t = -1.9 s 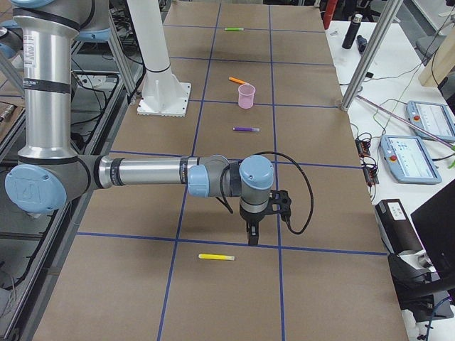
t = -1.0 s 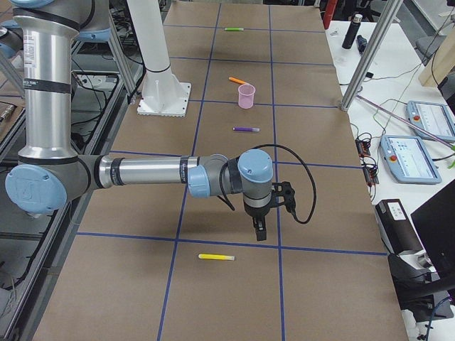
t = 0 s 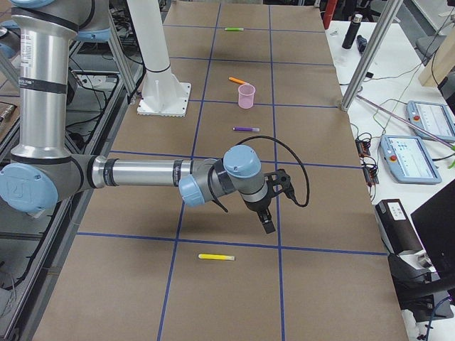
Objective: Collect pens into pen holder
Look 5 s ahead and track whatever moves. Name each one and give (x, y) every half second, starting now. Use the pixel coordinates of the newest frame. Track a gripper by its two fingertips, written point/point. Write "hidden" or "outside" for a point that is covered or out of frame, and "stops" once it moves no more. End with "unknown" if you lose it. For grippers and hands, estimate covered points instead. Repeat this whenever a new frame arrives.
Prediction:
yellow pen: (216, 257) (216, 257) (216, 257) (216, 257) (216, 257) (225, 246) (235, 234) (245, 221) (263, 179) (281, 131) (272, 103)
robot's left gripper: outside outside outside outside outside outside outside outside outside (273, 1)/(267, 7) (276, 9)/(270, 15)
robot's right gripper: (262, 205)/(271, 228) (250, 216)/(256, 239) (237, 235)/(238, 258) (228, 243)/(227, 263) (228, 248)/(228, 263) (227, 254)/(227, 262) (229, 254)/(229, 258) (249, 226)/(250, 229) (285, 172)/(287, 175) (291, 125)/(293, 128) (281, 85)/(283, 88)

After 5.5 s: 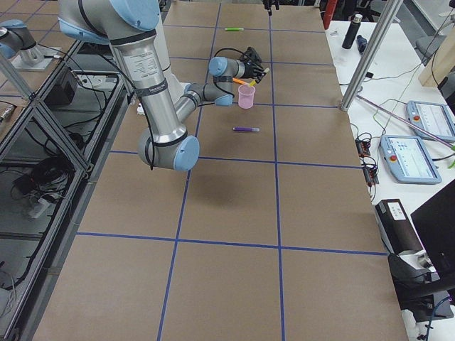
yellow pen: (259, 77) (254, 84) (249, 91) (247, 94) (247, 94) hidden hidden hidden (247, 94) stops
robot's left gripper: (277, 12)/(270, 17) (277, 12)/(270, 17) (277, 12)/(270, 17) (276, 12)/(270, 17) (266, 13)/(263, 18) (246, 12)/(245, 17) (239, 19)/(239, 25) (238, 23)/(237, 29) (238, 26)/(238, 30) (239, 28)/(238, 31) (240, 31)/(239, 33)
robot's right gripper: (264, 72)/(266, 74) (255, 75)/(257, 77) (254, 75)/(256, 79) (253, 67)/(260, 79) (268, 78)/(274, 91) (284, 96)/(288, 110) (292, 116)/(300, 130) (292, 133)/(301, 149) (292, 143)/(301, 159) stops

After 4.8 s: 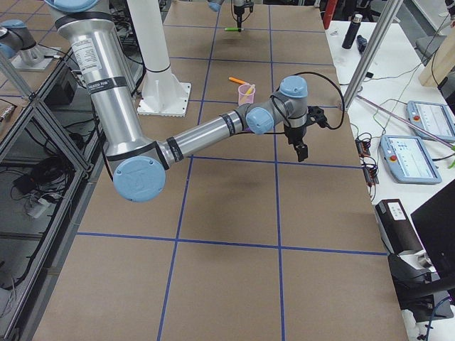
green pen: (234, 29) (234, 29) (241, 30) (252, 32) (262, 38) (271, 47) (266, 64) (260, 77) (253, 86) (247, 94) (247, 94)
robot's left gripper: (239, 30)/(239, 33) (240, 32)/(240, 33) (241, 32)/(241, 33) (256, 33)/(255, 34) (275, 33)/(273, 34) (279, 44)/(277, 44) (274, 61)/(272, 62) (264, 74)/(262, 74) (259, 78)/(257, 78) (260, 78)/(255, 79) (263, 74)/(251, 76)
robot's right gripper: (292, 144)/(301, 160) (292, 144)/(301, 160) (290, 147)/(299, 163) (289, 150)/(298, 166) (288, 152)/(296, 168) (288, 152)/(296, 169) (289, 152)/(298, 168) (290, 151)/(298, 168) (290, 151)/(298, 168) stops

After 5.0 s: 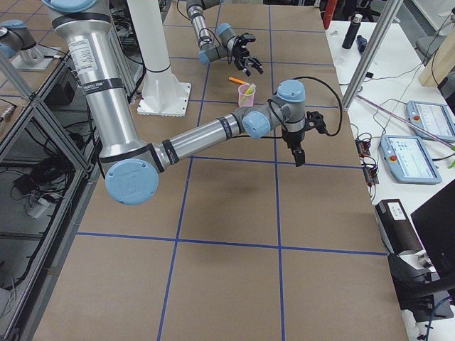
robot's left gripper: (262, 74)/(250, 76) (270, 63)/(261, 68) (270, 36)/(264, 41) (263, 19)/(259, 25) (263, 7)/(259, 15) stops
robot's right gripper: (291, 148)/(299, 165) (292, 140)/(299, 157) (287, 122)/(291, 139) (274, 112)/(276, 127) (259, 111)/(259, 125) (251, 118)/(250, 130) (248, 125)/(247, 132) (248, 126)/(247, 133) (248, 129)/(247, 134) (248, 129)/(248, 134) (250, 128)/(250, 130)

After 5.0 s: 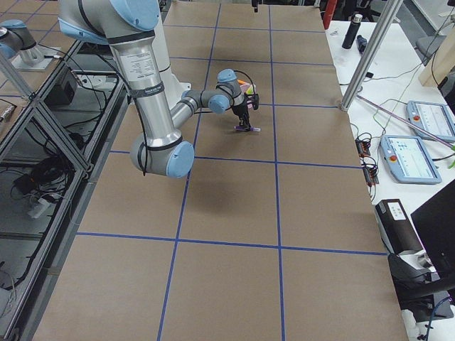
purple pen: (247, 129) (250, 113) (253, 98) (257, 82) (257, 84) (252, 89) (247, 95) (247, 96) hidden hidden hidden
robot's left gripper: (260, 6)/(256, 13) (260, 6)/(256, 13) (260, 6)/(256, 13) (261, 6)/(257, 13) (261, 6)/(257, 13) (261, 6)/(257, 13) (261, 6)/(257, 13) (262, 7)/(259, 14) (261, 18)/(257, 25) (260, 39)/(256, 45) (260, 55)/(255, 61)
robot's right gripper: (250, 129)/(249, 131) (259, 115)/(259, 117) (265, 90)/(266, 93) (259, 82)/(259, 84) (258, 82)/(259, 84) (258, 84)/(258, 86) (256, 76)/(257, 85) (264, 74)/(265, 86) (279, 84)/(280, 98) (289, 99)/(294, 115) (292, 117)/(300, 134)

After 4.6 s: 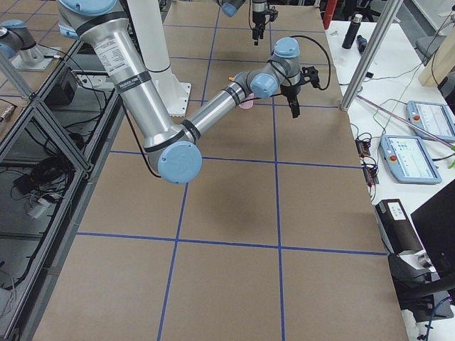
orange pen: (240, 82) (240, 82) (240, 82) (240, 82) (240, 82) (240, 82) (239, 82) (239, 82) (241, 80) (247, 73) (253, 66)
robot's left gripper: (261, 41)/(256, 47) (259, 58)/(255, 64) (257, 72)/(252, 79) (252, 79)/(249, 83) (248, 82)/(245, 86) (246, 83)/(244, 86) (246, 84)/(244, 87) (245, 85)/(244, 87) (245, 85)/(244, 86) (253, 74)/(251, 75) (261, 64)/(259, 64)
robot's right gripper: (290, 102)/(295, 117) (292, 119)/(300, 136) (292, 126)/(301, 144) stops

